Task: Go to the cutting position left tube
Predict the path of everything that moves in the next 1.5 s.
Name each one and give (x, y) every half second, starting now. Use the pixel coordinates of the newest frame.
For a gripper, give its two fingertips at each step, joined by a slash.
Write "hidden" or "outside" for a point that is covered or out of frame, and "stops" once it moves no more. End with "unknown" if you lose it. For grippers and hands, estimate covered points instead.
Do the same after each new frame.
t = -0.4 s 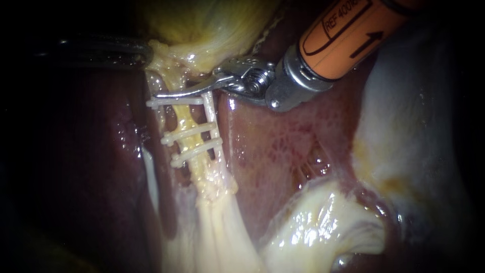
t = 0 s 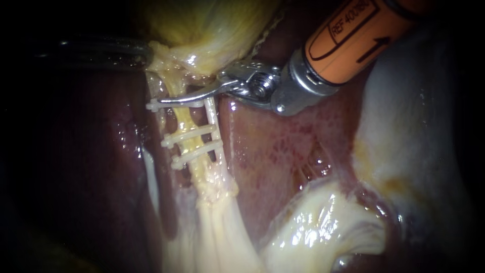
yellowish tissue tube: (186, 129) (176, 129) (174, 130) (169, 131)
white surgical clip: (174, 105) (165, 111) (166, 111) (162, 113)
white surgical clip: (189, 136) (180, 143) (179, 144) (175, 147)
white surgical clip: (196, 154) (190, 160) (189, 161) (185, 162)
right gripper: (160, 101)/(171, 84) (170, 132)/(177, 109) (164, 150)/(172, 126) (145, 152)/(152, 129)

